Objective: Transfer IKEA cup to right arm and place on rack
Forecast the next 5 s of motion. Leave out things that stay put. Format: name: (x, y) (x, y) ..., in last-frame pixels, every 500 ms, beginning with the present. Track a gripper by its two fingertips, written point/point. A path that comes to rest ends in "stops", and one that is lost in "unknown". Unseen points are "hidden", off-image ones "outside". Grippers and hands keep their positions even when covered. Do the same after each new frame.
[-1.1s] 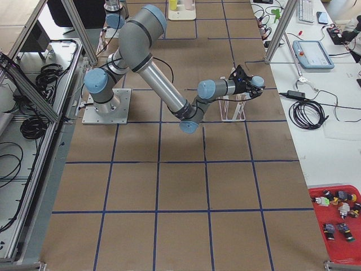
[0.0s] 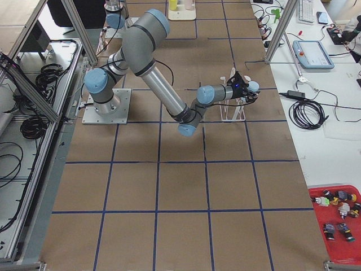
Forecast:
light blue cup: (253, 88) (249, 96) (246, 102) stops
robot's right gripper: (255, 83)/(260, 92) (251, 81)/(260, 94) (256, 75)/(265, 88) (257, 64)/(264, 78) (240, 54)/(245, 67) (211, 46)/(214, 60) (195, 37)/(198, 50) (184, 32)/(185, 44) (183, 35)/(183, 46) (180, 39)/(179, 50) (179, 38)/(179, 49)

